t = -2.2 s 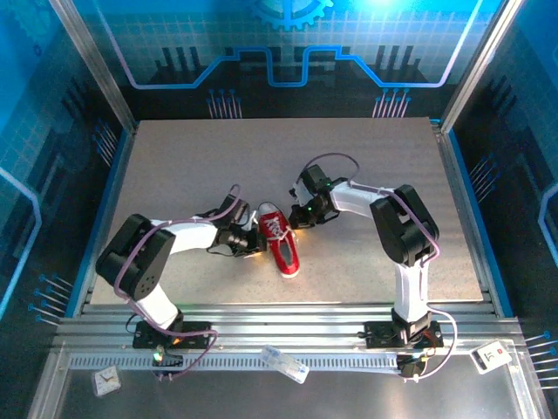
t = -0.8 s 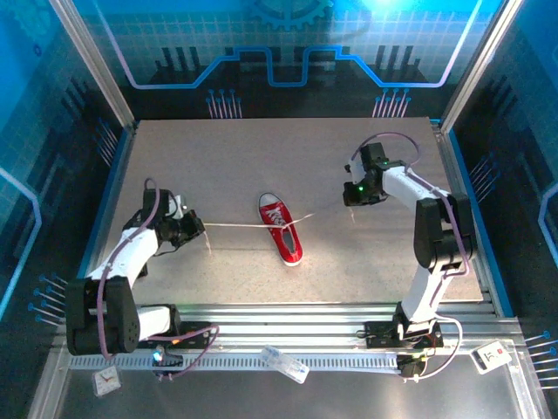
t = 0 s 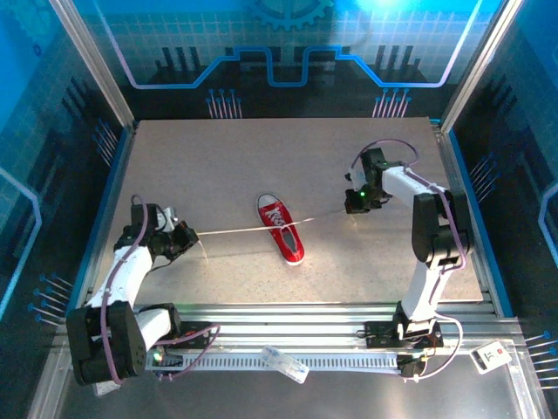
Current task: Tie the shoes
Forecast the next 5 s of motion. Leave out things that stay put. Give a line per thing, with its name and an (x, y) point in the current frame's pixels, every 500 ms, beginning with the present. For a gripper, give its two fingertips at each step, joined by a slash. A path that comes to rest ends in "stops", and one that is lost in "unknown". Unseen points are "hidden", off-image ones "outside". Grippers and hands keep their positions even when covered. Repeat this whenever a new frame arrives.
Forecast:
robot's left gripper: (197, 238)/(197, 238) (208, 249)/(217, 245) (242, 241)/(252, 246) (252, 240)/(261, 249) (258, 236)/(258, 236) (264, 228)/(264, 228) (271, 219)/(271, 219) (272, 217)/(272, 217) (273, 217)/(273, 217) (273, 217)/(273, 217) (264, 215)/(272, 222)
robot's right gripper: (349, 212)/(349, 212) (335, 209)/(348, 207) (321, 218)/(333, 214) (321, 233)/(333, 230) (313, 248)/(322, 246) (302, 256)/(308, 254) (303, 236)/(310, 233) (291, 217)/(298, 208) (284, 220)/(289, 210) (282, 214)/(282, 214) (281, 213)/(281, 213)

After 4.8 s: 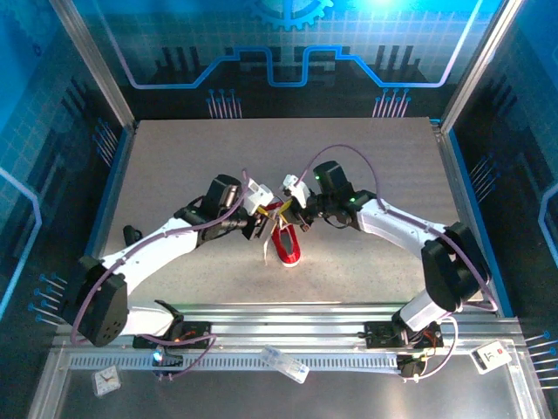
robot's left gripper: (267, 215)/(274, 223) (269, 215)/(275, 221) (276, 219)/(276, 219) (277, 216)/(277, 216) (276, 217)/(276, 217) (277, 220)/(277, 220) (276, 220)/(276, 220) (276, 221)/(276, 221) (275, 221)/(275, 221) (277, 222)/(277, 222) (276, 226)/(276, 226)
robot's right gripper: (280, 213)/(280, 213) (281, 214)/(281, 213) (280, 215)/(282, 212) (312, 208)/(326, 201) (323, 213)/(342, 211) (327, 212)/(335, 212) (326, 212)/(343, 211) (326, 223)/(343, 222) (333, 218)/(333, 218) (278, 168)/(279, 168) (248, 201)/(256, 197)

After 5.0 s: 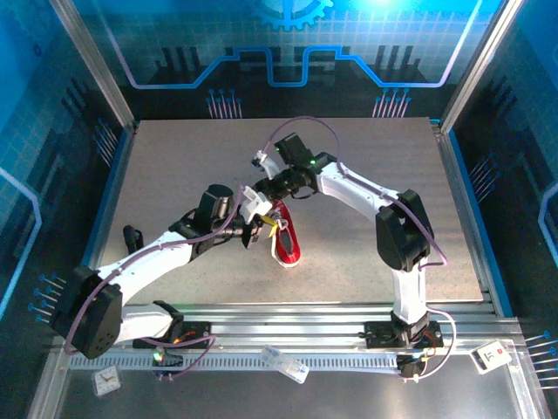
white shoelace: (276, 223) (276, 223) (276, 223) (275, 224) (275, 224) (275, 224) (275, 224) (276, 224) (281, 226) (286, 230) (287, 230)
robot's left gripper: (276, 226)/(276, 226) (276, 223)/(276, 223) (278, 216)/(278, 216) (277, 213)/(277, 213) (256, 206)/(265, 213) (233, 223)/(241, 233) (232, 228)/(237, 234) (242, 226)/(242, 226) (279, 249)/(279, 249) (306, 250)/(314, 256) (275, 246)/(286, 250)
robot's right gripper: (249, 201)/(257, 197) (290, 197)/(299, 191) (280, 226)/(289, 212) (275, 221)/(276, 219) (275, 217)/(275, 217) (276, 217)/(276, 217) (277, 219)/(277, 219) (279, 212)/(279, 212) (285, 206)/(285, 206) stops

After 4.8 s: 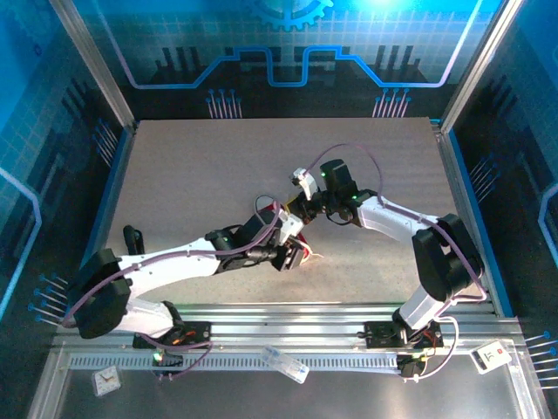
white shoelace: (287, 230) (287, 230) (290, 228) (290, 227) (288, 227) (288, 226) (287, 226) (284, 225) (279, 224) stops
robot's left gripper: (292, 247)/(301, 255) (262, 239)/(271, 237) (274, 228)/(280, 226) (269, 208)/(277, 208) (270, 208)/(279, 209) (277, 205)/(283, 205) (276, 204)/(276, 204) (276, 200)/(276, 200) (273, 206)/(273, 206) stops
robot's right gripper: (286, 207)/(286, 207) (287, 208)/(287, 208) (286, 210)/(286, 209) (284, 208)/(284, 208) (279, 213)/(279, 213) (279, 215)/(279, 214) (310, 201)/(318, 194) (312, 230)/(320, 228) (298, 239)/(304, 237) (291, 253)/(298, 245) (287, 251)/(288, 249)

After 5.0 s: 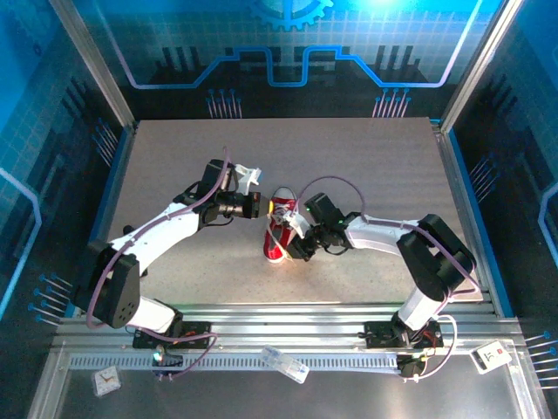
robot's left gripper: (272, 207)/(272, 207) (271, 206)/(271, 206) (271, 206)/(271, 206) (271, 206)/(271, 206) (271, 206)/(271, 206) (271, 206)/(271, 206) (272, 207)/(272, 207) (271, 206)/(271, 206) (266, 214)/(266, 214) (258, 214)/(262, 214) (249, 198)/(257, 203)
robot's right gripper: (287, 251)/(288, 250) (292, 244)/(293, 242) (285, 259)/(290, 249) (281, 252)/(284, 246) (291, 246)/(291, 245) (279, 256)/(285, 242) (276, 247)/(276, 246) (284, 247)/(284, 247) (298, 238)/(298, 238) (299, 246)/(299, 245) (297, 248)/(297, 248)

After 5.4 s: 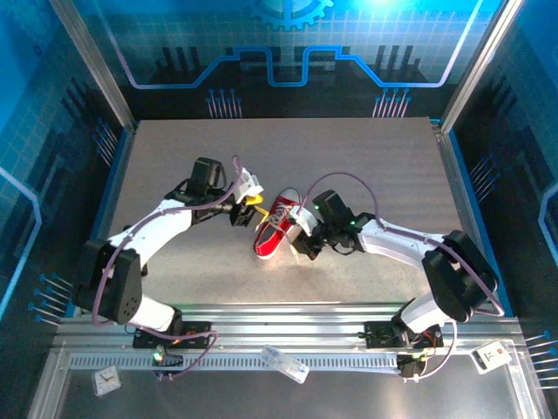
robot's left gripper: (262, 201)/(268, 214) (269, 206)/(272, 221) (275, 218)/(275, 233) (274, 216)/(274, 230) (272, 213)/(273, 228) (273, 213)/(274, 225) (274, 215)/(274, 221) (273, 217)/(274, 227) (273, 216)/(273, 228) (272, 214)/(273, 226) (271, 211)/(273, 224)
robot's right gripper: (293, 244)/(293, 244) (294, 244)/(294, 244) (293, 241)/(293, 241) (291, 238)/(291, 238) (291, 240)/(292, 240) (291, 239)/(291, 239) (290, 238)/(292, 236) (286, 220)/(293, 216) (278, 217)/(285, 213) (277, 219)/(282, 217) (278, 214)/(278, 214)

